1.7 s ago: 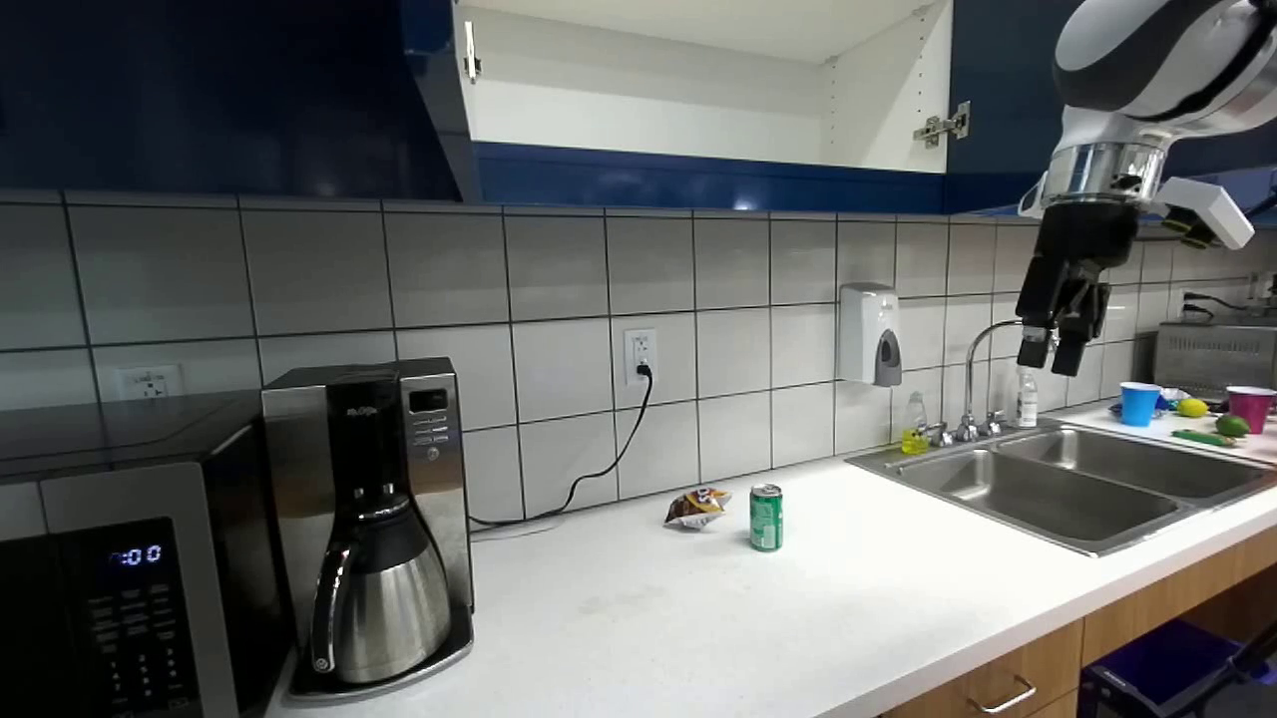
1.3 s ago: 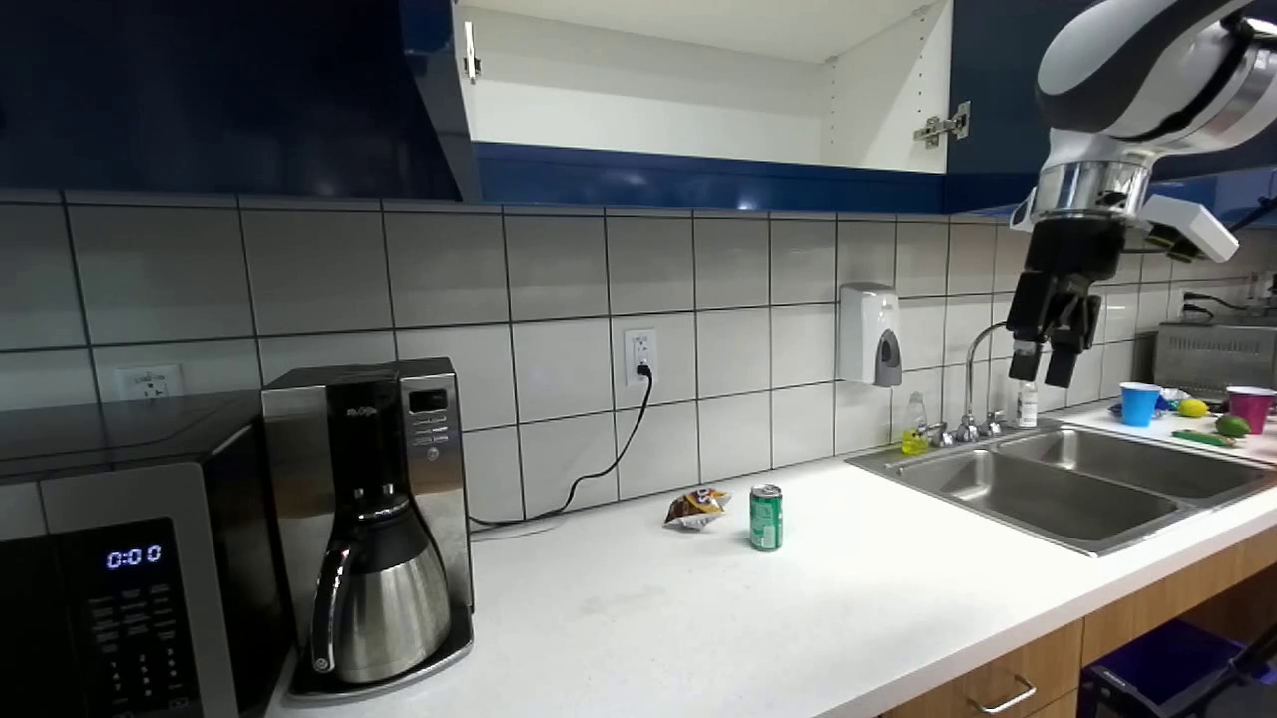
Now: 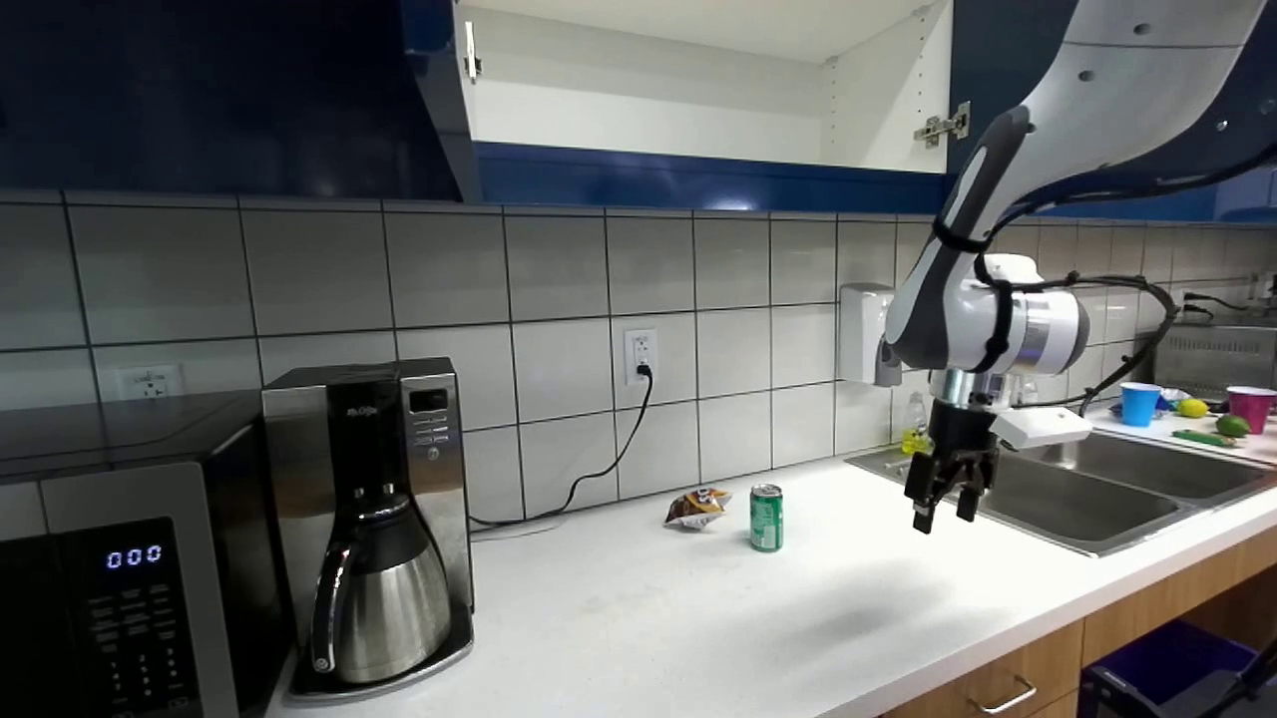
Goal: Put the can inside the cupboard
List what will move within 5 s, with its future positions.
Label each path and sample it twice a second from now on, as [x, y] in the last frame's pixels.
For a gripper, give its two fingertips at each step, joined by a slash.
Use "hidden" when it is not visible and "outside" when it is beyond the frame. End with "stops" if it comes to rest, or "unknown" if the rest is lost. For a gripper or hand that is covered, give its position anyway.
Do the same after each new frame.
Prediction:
green soda can: [766, 519] [766, 519] [766, 519] [766, 519] [766, 519] [766, 519] [765, 519] [772, 520] [793, 506] [810, 477] [815, 433]
gripper: [962, 518]/[925, 531] [902, 518]/[864, 531] [858, 521]/[822, 537] [825, 511]/[790, 527] [803, 502]/[768, 518] [793, 501]/[758, 515] [779, 508]/[756, 517] [781, 508]/[758, 517] [808, 498]/[785, 507] [825, 466]/[802, 475] [828, 426]/[806, 436]

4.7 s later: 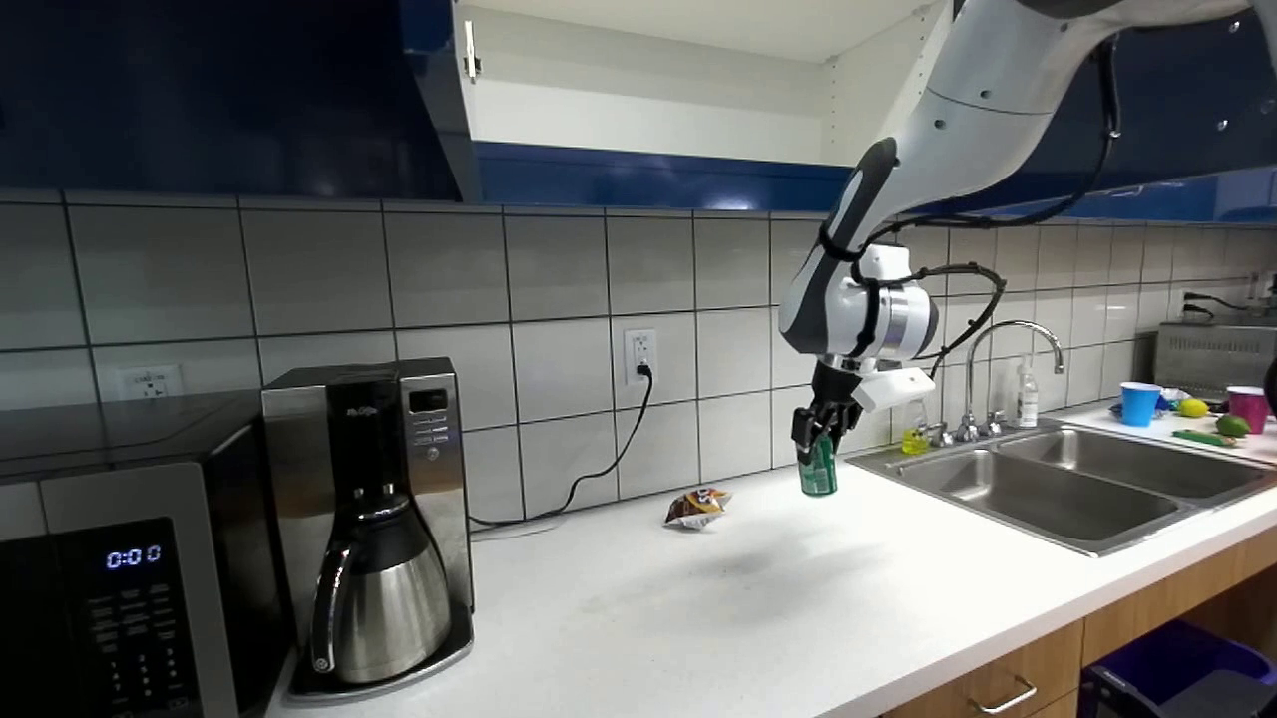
green soda can: [816, 463] [815, 407] [819, 354] [826, 297] [832, 237] [828, 182] [811, 134] [789, 106] [770, 89] [753, 90] [742, 103]
gripper: [829, 451]/[807, 462] [827, 399]/[804, 407] [832, 346]/[808, 350] [845, 298]/[820, 300] [850, 234]/[824, 233] [843, 178]/[817, 174] [827, 125]/[799, 119] [804, 104]/[775, 97] [788, 83]/[757, 75] [770, 86]/[739, 79] [757, 101]/[725, 96]

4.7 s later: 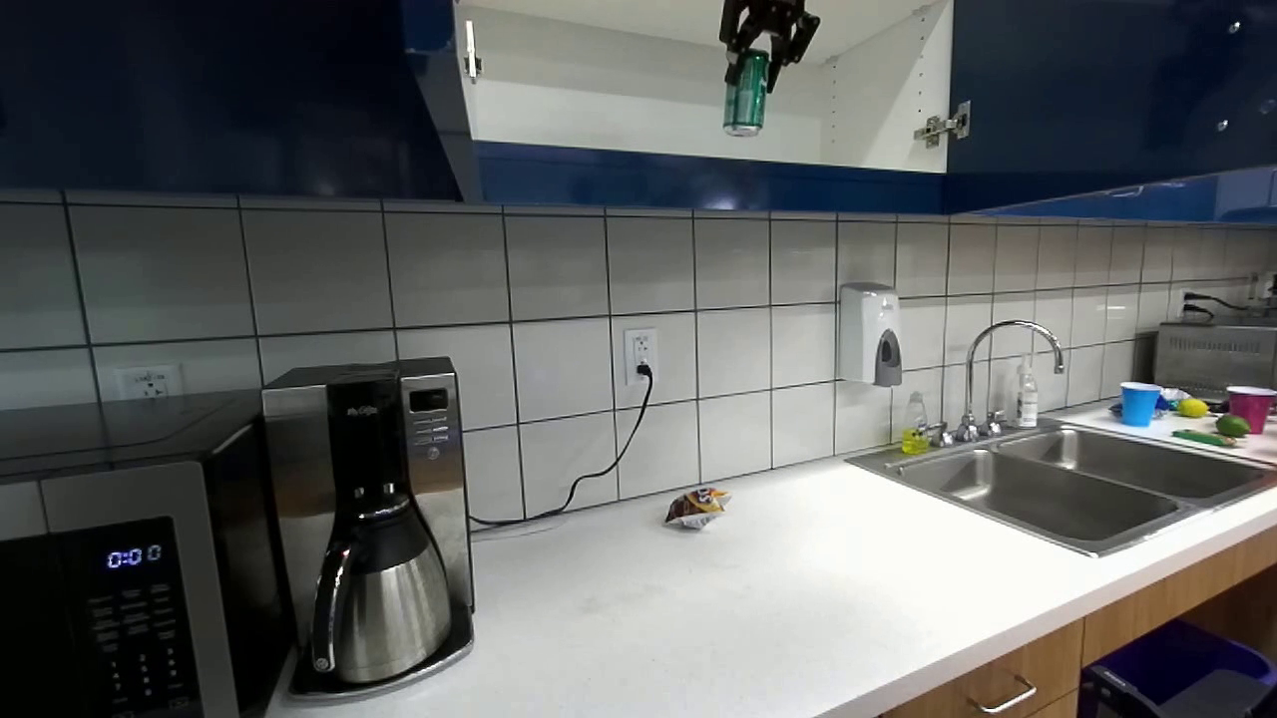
green soda can: [746, 94] [740, 108] [734, 121] stops
gripper: [764, 90]/[733, 84] [753, 108]/[722, 103] [752, 122]/[721, 118] [749, 126]/[717, 122] [763, 123]/[717, 118] [780, 114]/[734, 108] [801, 112]/[755, 105] [834, 114]/[791, 104] [875, 142]/[838, 126] [901, 168]/[866, 150] [901, 169]/[866, 151]

